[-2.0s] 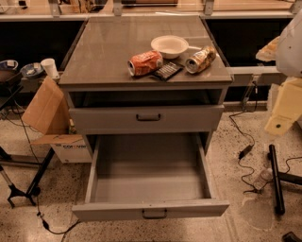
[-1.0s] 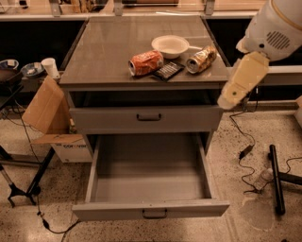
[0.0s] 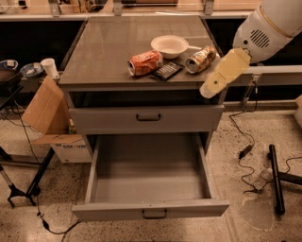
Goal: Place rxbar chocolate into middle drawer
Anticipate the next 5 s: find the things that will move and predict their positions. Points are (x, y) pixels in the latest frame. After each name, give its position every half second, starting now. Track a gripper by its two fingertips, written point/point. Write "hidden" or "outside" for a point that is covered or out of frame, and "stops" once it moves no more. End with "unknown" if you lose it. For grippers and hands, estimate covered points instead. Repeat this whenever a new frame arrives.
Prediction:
robot gripper: (204, 95)/(236, 46) (192, 84)/(231, 48) (172, 68)/(222, 47) (171, 62)/(222, 44) (169, 62)/(220, 47) (163, 62)/(214, 47) (159, 63)/(209, 42) (159, 60)/(204, 32) (155, 60)/(197, 27) (151, 64)/(192, 29) (144, 67)/(184, 31)

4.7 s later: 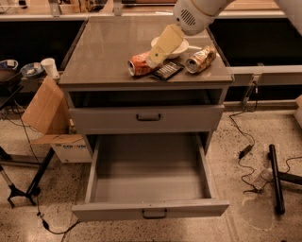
robot gripper: (150, 65)/(190, 29) (141, 68)/(181, 31) (133, 71)/(173, 33) (130, 76)/(166, 38) (130, 79)/(165, 41) (134, 79)/(169, 43) (143, 79)/(180, 46) (147, 82)/(184, 50) (148, 85)/(185, 55) (149, 88)/(185, 58) (151, 87)/(183, 61)

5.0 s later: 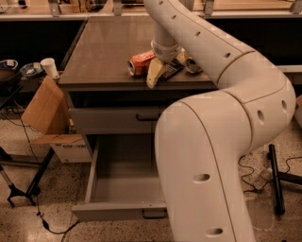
black rxbar chocolate bar: (168, 71) (166, 72) (172, 70) (180, 67) (185, 65) (187, 62) (188, 69) (186, 81) (181, 98) (175, 117) (169, 136)
robot gripper: (151, 87)/(183, 61) (154, 84)/(176, 66) (164, 76)/(175, 67) (174, 68)/(181, 63) (180, 63)/(186, 59) (184, 59)/(189, 55) (185, 65)/(190, 62) (184, 78)/(189, 74) (180, 95)/(185, 92) (175, 113)/(180, 111) (170, 130)/(174, 130)

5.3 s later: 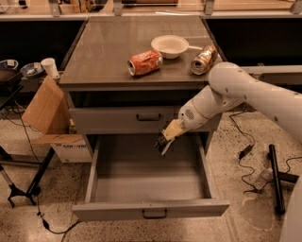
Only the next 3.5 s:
black rxbar chocolate bar: (164, 143) (155, 148) (147, 154) (140, 162) (135, 171) (131, 178) (128, 185) (122, 193)
robot gripper: (165, 138)/(169, 137) (156, 143)/(160, 142) (148, 148)/(152, 148) (141, 155)/(145, 156) (135, 165)/(139, 166) (131, 171)/(135, 172) (128, 178)/(132, 179) (119, 182)/(134, 185)

